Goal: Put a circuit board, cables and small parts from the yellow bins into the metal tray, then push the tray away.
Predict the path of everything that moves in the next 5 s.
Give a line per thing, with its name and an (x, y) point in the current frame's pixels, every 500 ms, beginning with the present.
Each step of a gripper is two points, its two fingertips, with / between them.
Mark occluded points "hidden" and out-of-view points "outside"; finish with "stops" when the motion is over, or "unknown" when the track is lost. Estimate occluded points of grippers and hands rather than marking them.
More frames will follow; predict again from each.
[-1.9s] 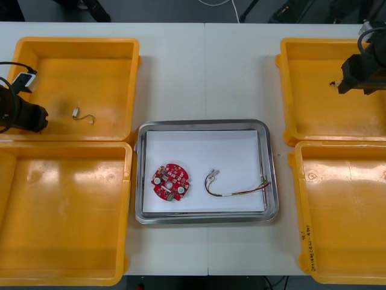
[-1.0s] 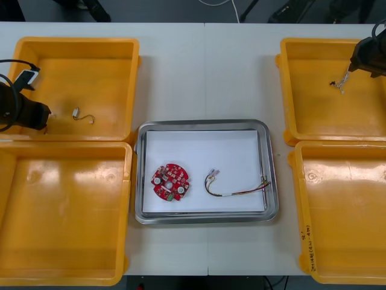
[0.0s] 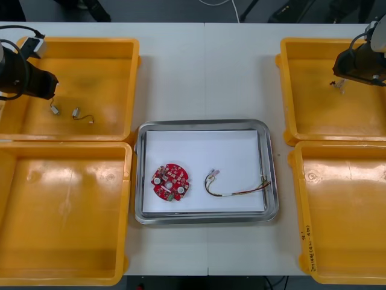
white cable bundle: (346, 76) (346, 76) (346, 76) (345, 76) (342, 77) (336, 76) (336, 87) (335, 99) (332, 105) stops
robot's left gripper: (50, 91)/(50, 91) (54, 92)/(54, 92) (63, 94)/(47, 90) (61, 96)/(45, 93) (49, 103)/(31, 100) (48, 100)/(29, 100) (54, 91)/(35, 91) (59, 102)/(41, 102) (66, 108)/(49, 108) (66, 110)/(49, 110) (66, 111)/(49, 111)
robot's right gripper: (337, 73)/(354, 78) (335, 76)/(352, 81) (328, 75)/(345, 79) (328, 81)/(345, 84) (336, 82)/(336, 82) (332, 82)/(332, 82) (333, 94)/(334, 94) (333, 109)/(334, 109) (332, 112)/(332, 112) (322, 111)/(341, 112) (340, 108)/(360, 109)

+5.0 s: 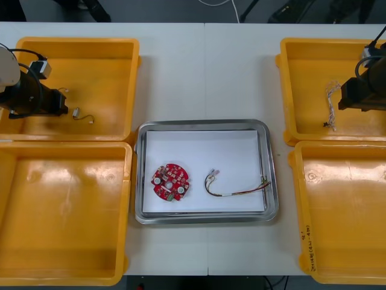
small motor with wire: (59, 102) (63, 100) (67, 99) (64, 89) (85, 75) (116, 81) (148, 108) (164, 126) (167, 139) (166, 144) (166, 143)
white cable bundle: (332, 106) (332, 106) (332, 106) (332, 106) (332, 106) (332, 106) (332, 106) (331, 100) (340, 86) (349, 76) (331, 85)
robot's left gripper: (66, 111)/(49, 111) (60, 111)/(55, 111) (62, 112)/(58, 112) (55, 100)/(51, 100) (68, 90)/(63, 91) (115, 94)/(110, 95) (142, 123)/(138, 123) (160, 132)/(156, 133) (163, 147)/(159, 148) (162, 148)/(158, 149) (171, 146)/(152, 147)
robot's right gripper: (340, 108)/(360, 109) (348, 93)/(370, 94) (344, 76)/(364, 79) (339, 81)/(358, 85) (323, 97)/(341, 101) (319, 99)/(336, 103) (323, 102)/(333, 104) (328, 99)/(329, 100) (341, 84)/(341, 84) (347, 74)/(348, 74) (327, 79)/(327, 79)

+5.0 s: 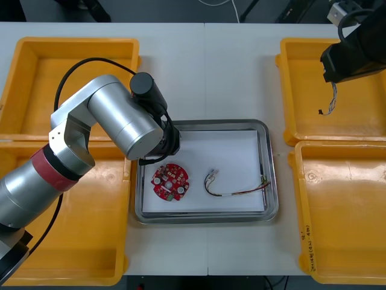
white cable bundle: (331, 85) (306, 98) (285, 108) (264, 117) (243, 134) (231, 146) (229, 150) stops
robot's left gripper: (171, 146)/(152, 147) (169, 145)/(150, 147) (156, 125)/(136, 129) (123, 105)/(101, 110) (87, 101)/(66, 103) (74, 94)/(55, 97) (69, 96)/(51, 99) (76, 101)/(59, 103) (87, 102)/(70, 105) (86, 113)/(70, 115) (82, 113)/(74, 114)
robot's right gripper: (327, 79)/(327, 79) (301, 96)/(302, 96) (294, 102)/(294, 102) (259, 116)/(259, 116) (238, 136)/(239, 135) (228, 147)/(228, 147) (225, 151)/(225, 151) (223, 159)/(224, 144) (232, 163)/(232, 145) (236, 148)/(243, 131) (249, 118)/(265, 104)

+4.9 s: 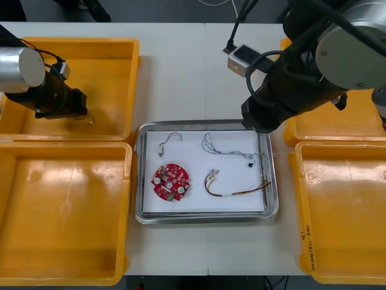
small motor with wire: (81, 115) (83, 115) (78, 108) (93, 104) (128, 111) (153, 123) (176, 136) (175, 144) stops
robot's left gripper: (85, 112)/(72, 114) (80, 113)/(77, 113) (75, 107)/(71, 107) (87, 103)/(82, 103) (125, 105)/(120, 105) (157, 125)/(152, 126) (171, 133)/(167, 134) (172, 139)/(168, 140) (181, 137)/(162, 140) (174, 134)/(155, 138) (153, 115)/(132, 121)
robot's right gripper: (245, 124)/(260, 109) (295, 107)/(316, 101) (357, 116)/(383, 117) outside outside (384, 147)/outside stops

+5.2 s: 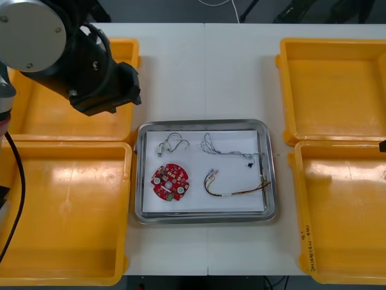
robot's left gripper: (138, 101)/(117, 108) (93, 106)/(71, 108) (54, 128)/(31, 133) (37, 153)/(12, 155) (29, 171)/(3, 173) (28, 174)/(3, 176) stops
robot's right gripper: (381, 149)/outside (352, 142)/(373, 141) (288, 148)/(305, 136) (238, 172)/(250, 155) (221, 202)/(225, 180) (204, 222)/(206, 199) (200, 229)/(202, 207) (204, 232)/(204, 210) (204, 231)/(204, 210) (201, 228)/(201, 209) (200, 221)/(200, 215)

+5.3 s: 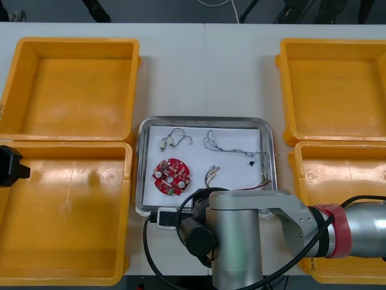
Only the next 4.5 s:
small motor with wire: (169, 138) (166, 129) (170, 117) (175, 107) (176, 97) (177, 87) (183, 73) (185, 60) (183, 54) (183, 53)
small motor with wire: (177, 141) (174, 132) (178, 119) (183, 108) (184, 99) (184, 89) (190, 75) (192, 62) (190, 57) (190, 56)
white cable bundle: (230, 149) (226, 139) (228, 127) (232, 117) (232, 107) (232, 97) (237, 83) (238, 73) (235, 68) (235, 66)
metal tray: (206, 167) (202, 157) (205, 143) (208, 132) (208, 120) (209, 110) (212, 94) (212, 81) (209, 76) (209, 74)
red round circuit board: (171, 176) (167, 166) (172, 153) (176, 141) (177, 130) (178, 119) (183, 104) (184, 90) (181, 84) (181, 82)
multicoloured cable: (234, 183) (229, 173) (232, 160) (236, 148) (236, 138) (236, 127) (240, 112) (239, 101) (236, 96) (236, 94)
robot's right gripper: (199, 216)/(200, 210) (194, 206)/(195, 200) (197, 188)/(197, 183) (204, 176)/(204, 171) (202, 164)/(202, 160) (202, 152)/(202, 148) (207, 135)/(207, 130) (205, 118)/(205, 114) (201, 113)/(201, 109) (202, 111)/(202, 108)

